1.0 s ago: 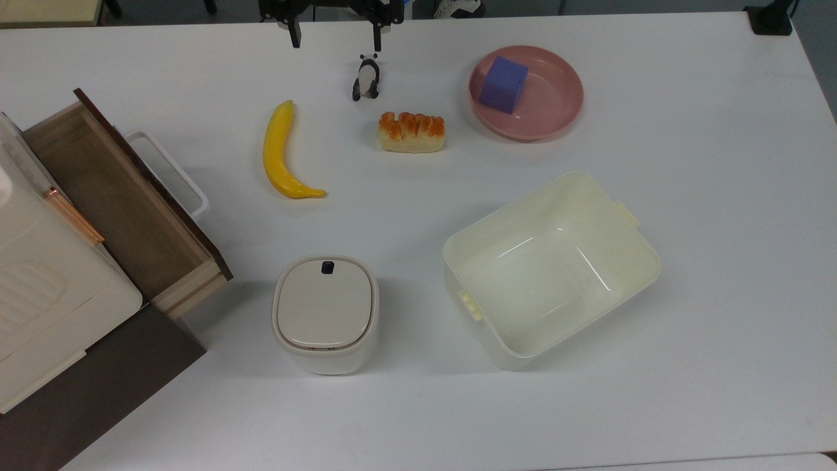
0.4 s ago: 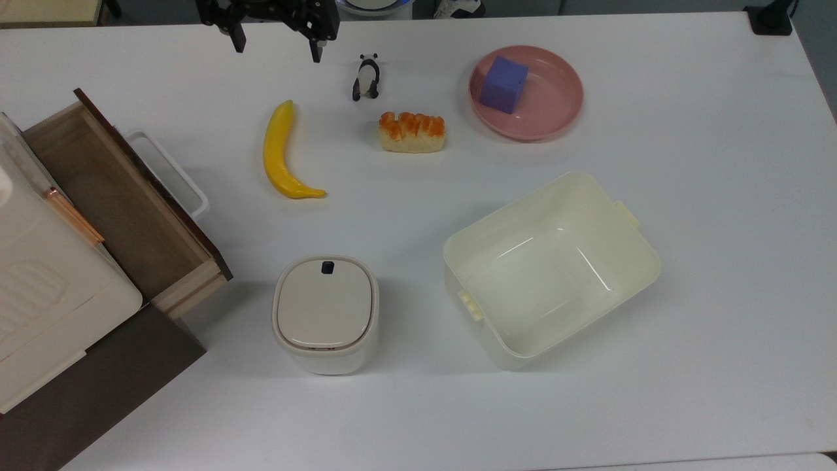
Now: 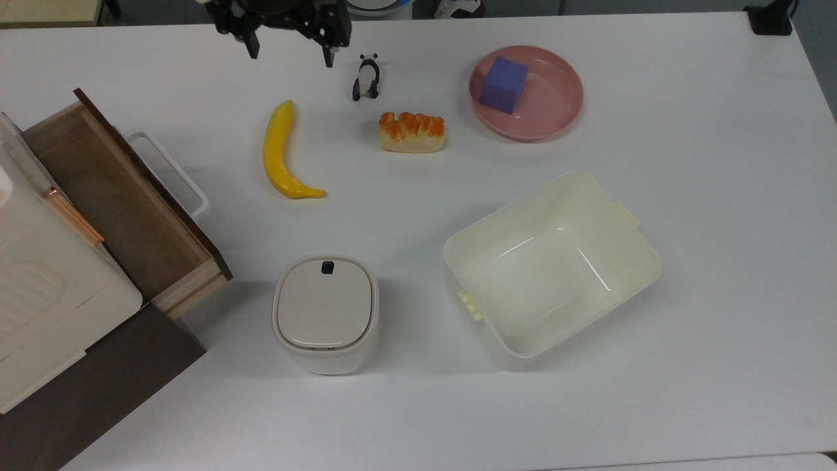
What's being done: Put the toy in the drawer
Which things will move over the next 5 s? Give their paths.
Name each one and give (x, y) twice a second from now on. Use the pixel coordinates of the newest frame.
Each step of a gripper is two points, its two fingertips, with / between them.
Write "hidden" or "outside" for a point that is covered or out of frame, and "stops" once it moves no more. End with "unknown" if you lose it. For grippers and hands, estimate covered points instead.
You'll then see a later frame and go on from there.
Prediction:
gripper: (259, 53)/(327, 60) (315, 61)/(376, 62) (343, 73)/(397, 72) (351, 74)/(394, 73) (362, 73)/(391, 72) (367, 73)/(386, 72) (361, 66)/(382, 65) (315, 71)/(341, 72) (227, 104)/(264, 108) (255, 105)/(322, 109) (319, 92)/(375, 89)

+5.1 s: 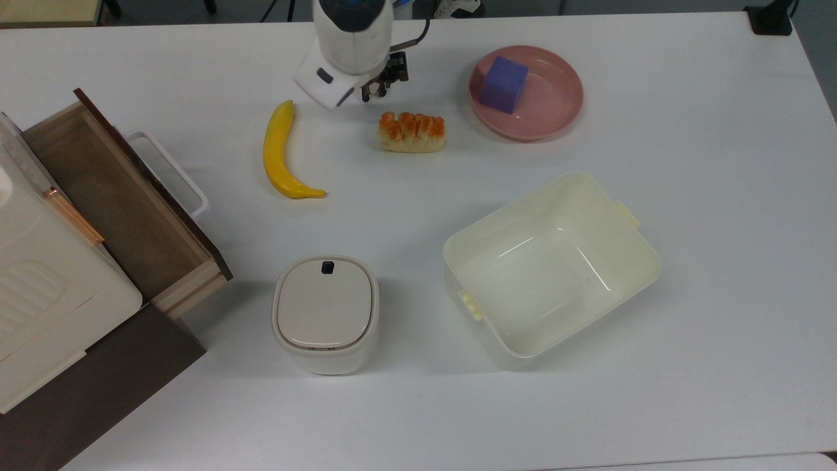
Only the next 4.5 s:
black and white toy panda: (374, 79) (374, 79) (377, 77) (373, 82) (301, 95) (185, 113) (140, 178) (143, 245) stops
gripper: (332, 86)/(387, 82) (356, 70)/(402, 65) (369, 68)/(392, 65) (369, 72)/(386, 70) (293, 86)/(314, 87) (177, 107)/(202, 109) (103, 155)/(131, 155) (105, 169)/(170, 174) (225, 158)/(295, 164) (282, 75)/(356, 83)

